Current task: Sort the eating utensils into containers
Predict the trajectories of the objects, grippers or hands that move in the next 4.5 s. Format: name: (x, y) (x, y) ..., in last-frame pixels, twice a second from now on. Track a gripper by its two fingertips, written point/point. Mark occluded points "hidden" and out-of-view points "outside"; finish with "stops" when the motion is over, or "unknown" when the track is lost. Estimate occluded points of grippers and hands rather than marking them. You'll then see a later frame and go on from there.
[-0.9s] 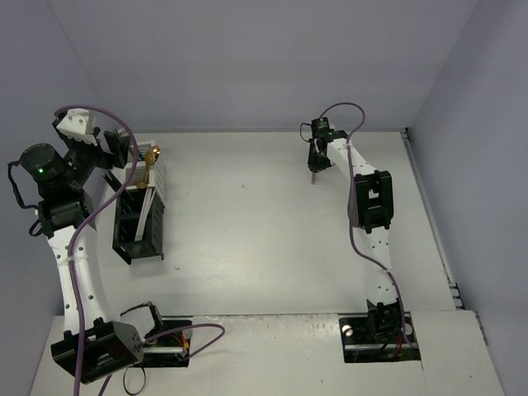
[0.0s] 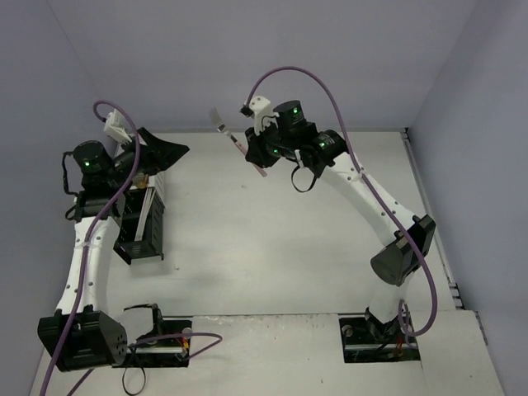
fork with pink handle: (238, 143) (222, 160) (215, 165) (210, 167) (180, 148) (116, 104) (126, 140) (128, 142) stops
robot's left gripper: (176, 150)/(188, 145) (195, 156)/(207, 150) (197, 157)/(206, 150) (204, 152)/(205, 150) (181, 140)/(182, 139) (105, 83)/(109, 82) (115, 114)/(118, 113) (111, 111)/(114, 110) (99, 110)/(124, 108) (91, 98)/(128, 105)
robot's right gripper: (247, 157)/(250, 155) (230, 177)/(232, 174) (225, 179)/(228, 176) (222, 181)/(224, 178) (222, 179)/(245, 152) (253, 161)/(280, 139) (254, 165)/(280, 144) (253, 167)/(279, 145) (253, 167)/(279, 145) (297, 156)/(327, 142)

